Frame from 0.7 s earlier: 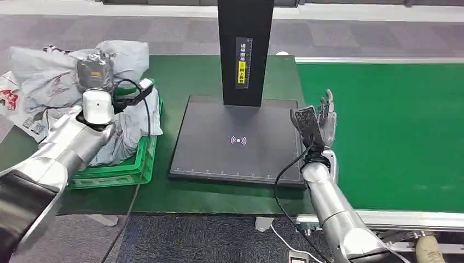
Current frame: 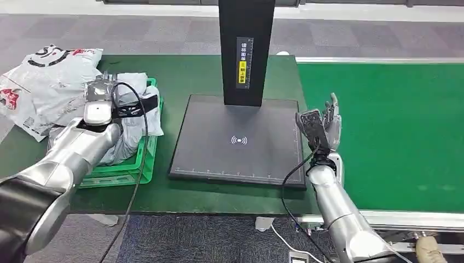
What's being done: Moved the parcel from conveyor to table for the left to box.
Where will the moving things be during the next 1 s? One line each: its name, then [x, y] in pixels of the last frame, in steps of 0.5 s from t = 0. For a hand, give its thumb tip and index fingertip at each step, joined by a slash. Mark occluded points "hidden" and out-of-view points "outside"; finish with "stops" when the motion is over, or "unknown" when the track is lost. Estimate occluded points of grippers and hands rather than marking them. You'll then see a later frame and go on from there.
left robot hand: [115, 93]/[115, 76] [109, 70]/[103, 33] [149, 73]/[147, 39]

